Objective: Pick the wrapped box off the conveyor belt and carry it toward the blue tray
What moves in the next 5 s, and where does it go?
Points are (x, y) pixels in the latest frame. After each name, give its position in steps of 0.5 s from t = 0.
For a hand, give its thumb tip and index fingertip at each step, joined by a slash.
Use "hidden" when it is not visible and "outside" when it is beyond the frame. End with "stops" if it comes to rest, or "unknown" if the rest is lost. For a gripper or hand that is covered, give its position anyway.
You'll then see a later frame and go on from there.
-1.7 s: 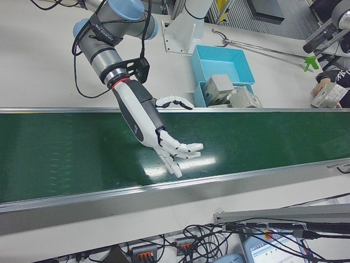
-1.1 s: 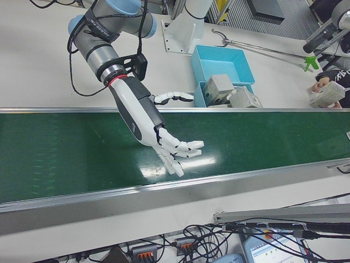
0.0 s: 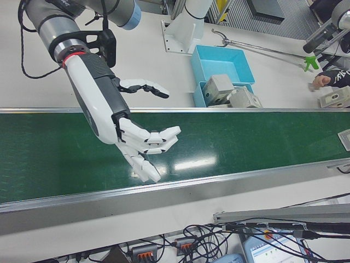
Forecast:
wrapped white box: (347, 139) (345, 139) (343, 138) (341, 138) (339, 138) (337, 137) (334, 137) (331, 137) (328, 136) (325, 137) (321, 137)
white robot hand: (169, 95)/(180, 129) (168, 95)/(179, 128) (167, 95)/(177, 126) (168, 97)/(178, 126) (177, 103)/(187, 133) (184, 108)/(192, 145) (188, 108)/(193, 158) (191, 109)/(196, 155) (192, 111)/(199, 152) (192, 113)/(198, 151) (191, 116)/(198, 151)
human hand on the left: (322, 85)/(315, 88) (328, 90)/(321, 93) (334, 94)/(328, 99) (338, 96)/(332, 101) (329, 90)/(323, 92) (328, 89)/(323, 92) (336, 94)/(331, 102) (335, 92)/(329, 100) (335, 90)/(327, 99) (334, 91)/(325, 100) (334, 91)/(323, 101)

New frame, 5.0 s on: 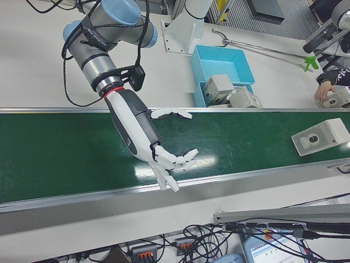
wrapped white box: (321, 137) (316, 138) (311, 138) (306, 138) (300, 138) (294, 139) (288, 139) (282, 139) (276, 140) (269, 140) (262, 141)
white robot hand: (191, 117)/(197, 151) (190, 113)/(194, 158) (191, 108)/(200, 157) (192, 107)/(202, 157) (193, 108)/(204, 156) (195, 108)/(205, 154) (196, 108)/(207, 152) (196, 110)/(206, 152) (194, 112)/(203, 155) (193, 114)/(201, 157) (194, 112)/(205, 156)
human hand on the left: (334, 91)/(323, 101) (333, 91)/(322, 101) (333, 91)/(322, 101) (333, 91)/(321, 101) (333, 91)/(320, 100) (333, 91)/(320, 100) (333, 91)/(320, 100) (333, 91)/(322, 99) (334, 90)/(324, 97) (334, 89)/(325, 95) (332, 88)/(322, 93)

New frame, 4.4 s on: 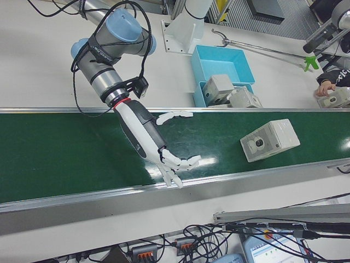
wrapped white box: (270, 140) (263, 141) (256, 141) (249, 141) (241, 142) (233, 142) (225, 142) (216, 143) (208, 143) (201, 142) (194, 141)
white robot hand: (192, 115)/(200, 157) (194, 113)/(204, 156) (196, 111)/(208, 155) (194, 114)/(205, 158) (192, 117)/(202, 160) stops

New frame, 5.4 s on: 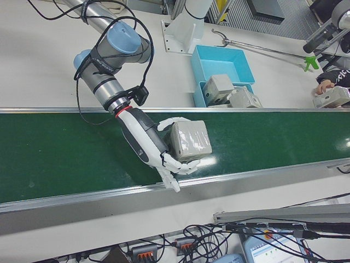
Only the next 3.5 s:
wrapped white box: (189, 141) (203, 123) (217, 105) (228, 92) (238, 84) (248, 76) (252, 80) (251, 95)
white robot hand: (190, 121)/(200, 161) (203, 102)/(213, 142) (216, 84)/(226, 124) (226, 72)/(237, 109) (233, 67)/(247, 98) (241, 61)/(257, 87) (249, 55)/(267, 82) (256, 49)/(277, 82)

